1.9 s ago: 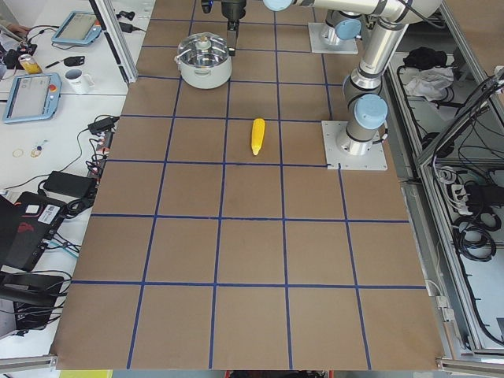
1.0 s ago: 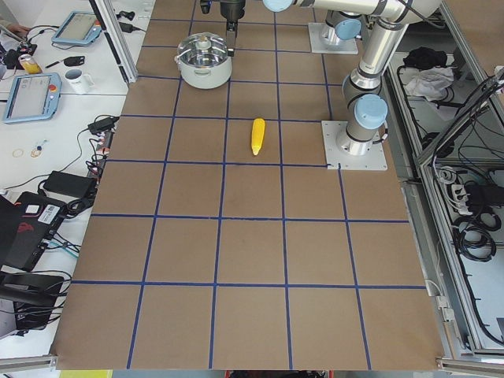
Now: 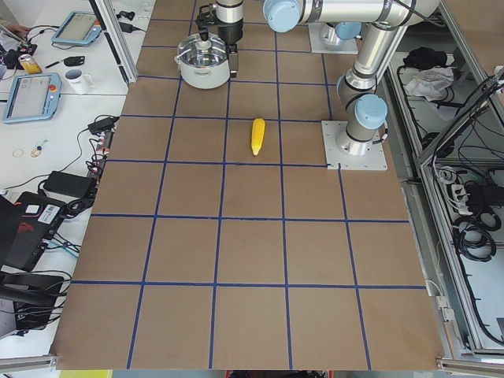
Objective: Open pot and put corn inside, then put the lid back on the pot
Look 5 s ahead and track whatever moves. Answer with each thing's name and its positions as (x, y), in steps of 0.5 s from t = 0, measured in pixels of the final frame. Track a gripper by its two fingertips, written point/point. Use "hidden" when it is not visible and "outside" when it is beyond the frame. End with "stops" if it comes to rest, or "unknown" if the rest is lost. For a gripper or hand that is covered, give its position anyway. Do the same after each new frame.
glass pot lid: (203, 49) (203, 49) (203, 49) (203, 49) (203, 49) (203, 49) (203, 48) (202, 42) (202, 33) hidden hidden
robot's left gripper: (239, 88)/(230, 71) (252, 90)/(232, 81) (263, 88)/(240, 89) (261, 98)/(239, 100) (267, 106)/(246, 107) (263, 108)/(243, 107) (264, 115)/(243, 114) (266, 125)/(245, 125) (265, 131)/(245, 131) (271, 133)/(251, 134) (273, 136)/(254, 137)
robot's right gripper: outside outside (204, 23)/(209, 12) (200, 42)/(205, 32) (200, 45)/(204, 34) (200, 47)/(204, 37) (200, 45)/(203, 39) (198, 39)/(201, 33) (207, 3)/outside outside outside

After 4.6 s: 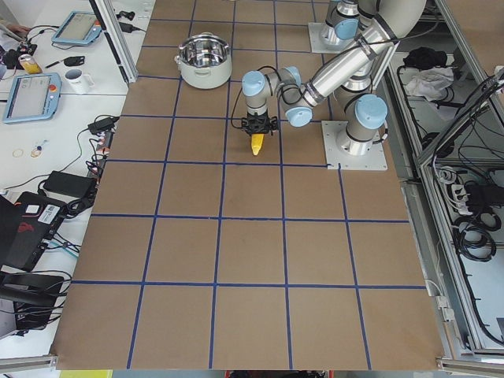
yellow corn cob: (257, 135) (258, 135) (259, 134) (247, 120) (226, 94) (214, 70) (202, 46) (203, 47) (205, 50) (206, 55) (207, 58)
robot's left gripper: (272, 134)/(252, 135) (273, 136)/(254, 137) (266, 136)/(258, 136) (250, 123)/(243, 123) (230, 93)/(223, 93) (218, 57)/(211, 57) (206, 48)/(199, 47) (208, 49)/(201, 49) (209, 51)/(203, 50) (209, 52)/(202, 51) (213, 43)/(196, 39)

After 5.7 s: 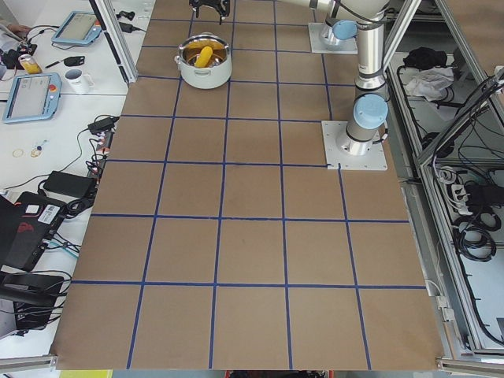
glass pot lid: hidden (218, 8) (209, 27) (205, 38) (205, 43) (205, 48) stops
robot's left gripper: (220, 25)/(198, 19) (217, 34)/(193, 27) (224, 41)/(201, 29) (223, 53)/(210, 37) (226, 56)/(223, 41) (234, 51)/(235, 37) (236, 46)/(238, 30) (239, 49)/(243, 33) (240, 53)/(244, 37) stops
robot's right gripper: outside outside (201, 32)/(203, 26) (200, 41)/(201, 35) (202, 44)/(204, 38) stops

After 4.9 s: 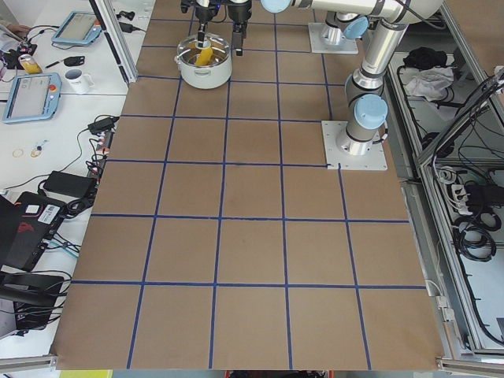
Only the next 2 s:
robot's left gripper: (240, 55)/(243, 39) (238, 58)/(240, 41) (236, 59)/(236, 43) stops
robot's right gripper: (201, 46)/(202, 39) (201, 47)/(203, 40) (202, 38)/(204, 27) outside outside

